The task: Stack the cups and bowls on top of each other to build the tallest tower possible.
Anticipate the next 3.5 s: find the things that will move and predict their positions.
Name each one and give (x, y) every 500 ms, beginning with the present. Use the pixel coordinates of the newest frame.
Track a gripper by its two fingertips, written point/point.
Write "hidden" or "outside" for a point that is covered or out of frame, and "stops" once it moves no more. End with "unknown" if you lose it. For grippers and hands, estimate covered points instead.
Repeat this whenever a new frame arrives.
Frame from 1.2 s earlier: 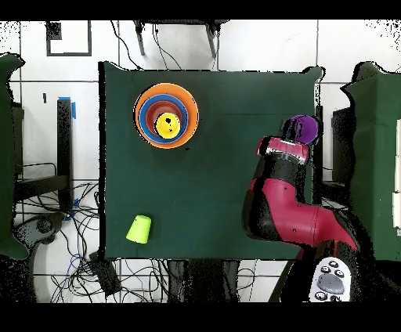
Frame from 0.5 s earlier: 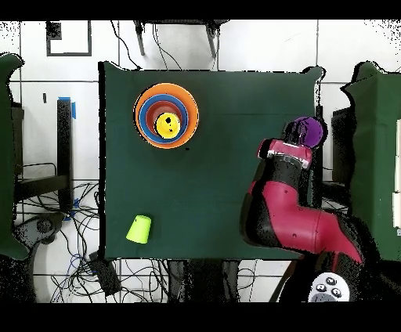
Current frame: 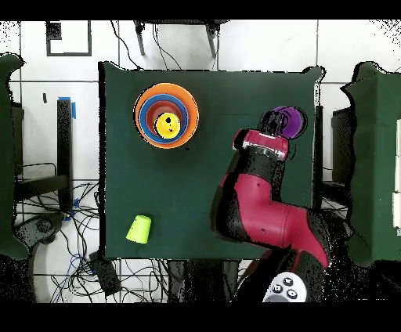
purple cup: (286, 122) (271, 123) (262, 130) (251, 126) (242, 119) (231, 116) (220, 118) (208, 121)
gripper: (277, 113)/(277, 113) (261, 113)/(261, 113) (254, 120)/(254, 120) (242, 118)/(242, 118) (233, 108)/(233, 108) (227, 104)/(227, 104) (215, 106)/(215, 106) (202, 108)/(202, 108)

